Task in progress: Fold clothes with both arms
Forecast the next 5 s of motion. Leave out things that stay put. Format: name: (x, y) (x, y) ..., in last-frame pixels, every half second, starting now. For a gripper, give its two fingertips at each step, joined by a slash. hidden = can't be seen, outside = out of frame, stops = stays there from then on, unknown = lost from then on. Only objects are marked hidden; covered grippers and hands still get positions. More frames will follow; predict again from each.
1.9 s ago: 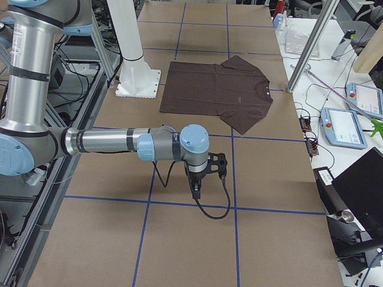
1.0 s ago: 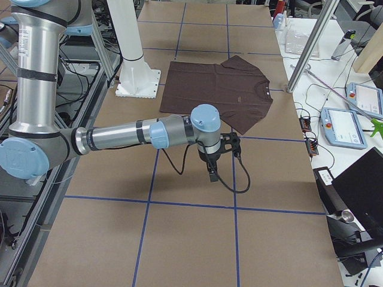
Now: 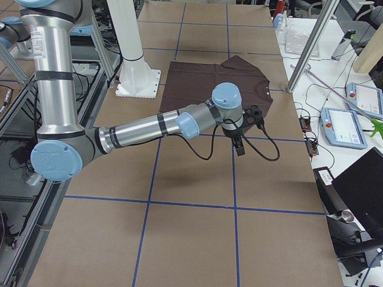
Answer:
robot's right gripper: (233, 135)/(240, 153) (250, 118)/(253, 134) (252, 114)/(254, 126) (247, 121)/(247, 129) (244, 125)/(245, 132) (244, 127)/(244, 134) (243, 127)/(244, 135) (244, 131)/(244, 131) (246, 120)/(246, 120) (244, 102)/(244, 102) (242, 100)/(242, 100)

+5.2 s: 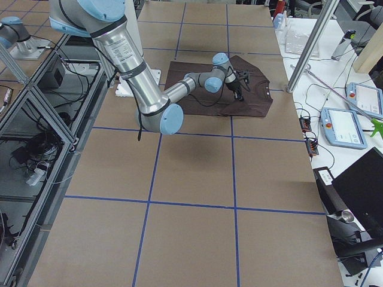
robot's left gripper: outside outside outside (234, 8)/(230, 12) (236, 31)/(235, 33) (238, 49)/(239, 51) (238, 55)/(238, 57) stops
robot's right gripper: (242, 100)/(242, 100) (244, 98)/(244, 99) (249, 90)/(249, 99) (252, 96)/(255, 108) (252, 112)/(257, 126) (251, 116)/(257, 130) stops

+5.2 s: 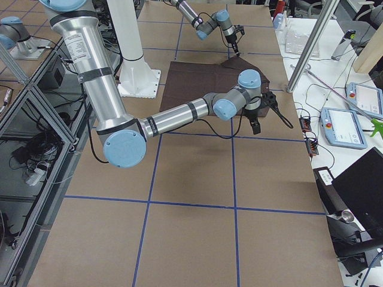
robot's left gripper: (238, 57)/(238, 57) (238, 56)/(238, 58) (238, 55)/(237, 58) (237, 55)/(237, 59) (237, 56)/(237, 59) (237, 57)/(237, 58) (237, 58)/(237, 58) (238, 63)/(238, 63) (238, 68)/(238, 68) (237, 68)/(238, 69) (231, 62)/(232, 68)
robot's right gripper: (250, 119)/(256, 133) (250, 119)/(255, 133) (250, 119)/(255, 133) (250, 119)/(255, 134) (249, 120)/(255, 134) (249, 120)/(255, 134) (250, 120)/(255, 134) (250, 120)/(255, 134) (250, 120)/(255, 134) (250, 119)/(255, 134) (242, 110)/(246, 125)

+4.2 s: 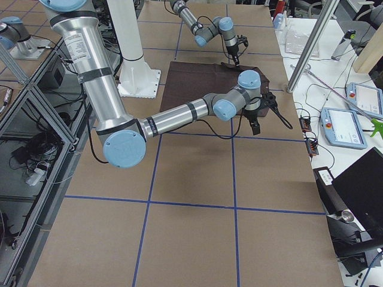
robot's left gripper: (238, 69)/(238, 69) (236, 65)/(237, 70) (221, 62)/(221, 67) (201, 62)/(200, 66) (184, 58)/(184, 62) (171, 63)/(172, 66) stops
robot's right gripper: (250, 119)/(255, 134) (249, 116)/(254, 131) (227, 104)/(229, 118) (194, 98)/(192, 110) (174, 96)/(170, 108) (170, 96)/(166, 107) stops

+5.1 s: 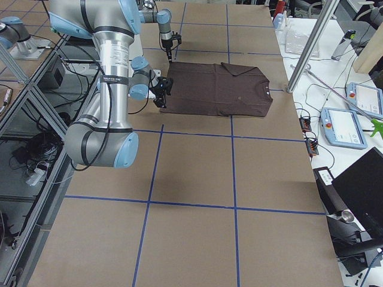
dark brown T-shirt: (216, 90) (216, 90) (216, 90) (216, 90) (216, 90) (215, 89) (203, 84) (208, 85) (214, 86) (216, 86) (218, 87)
robot's left gripper: (171, 64)/(171, 64) (171, 64)/(171, 64) (170, 64)/(170, 64) (170, 64)/(170, 64) (170, 64)/(170, 64) (170, 64)/(170, 64) (163, 44)/(163, 44) (168, 36)/(168, 36) (200, 37)/(200, 37) (218, 44)/(218, 44) (226, 51)/(226, 51)
robot's right gripper: (170, 96)/(166, 108) (168, 96)/(164, 107) (166, 103)/(162, 110) (165, 106)/(161, 113) (164, 108)/(162, 112) (163, 109)/(163, 109) (156, 89)/(156, 89) (159, 79)/(159, 79) (190, 78)/(190, 78) (217, 86)/(217, 86) (231, 98)/(231, 98)

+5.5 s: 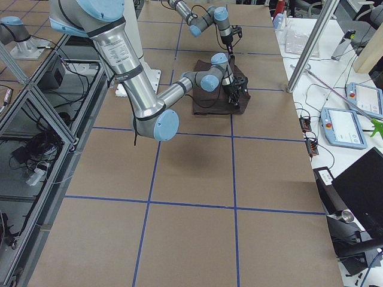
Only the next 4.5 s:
dark brown T-shirt: (220, 88) (220, 89) (220, 89) (220, 89) (220, 89) (220, 89) (220, 89) (222, 84) (228, 79) (238, 75)
robot's left gripper: (232, 58)/(232, 58) (233, 60)/(233, 60) (227, 53)/(227, 57) (207, 51)/(205, 57) (197, 60)/(197, 62) (197, 63)/(197, 65) (198, 65)/(198, 66) (203, 62)/(203, 62) (230, 51)/(230, 51) (254, 54)/(254, 55)
robot's right gripper: (238, 107)/(238, 107) (239, 110)/(239, 110) (240, 102)/(238, 109) (239, 97)/(237, 108) stops

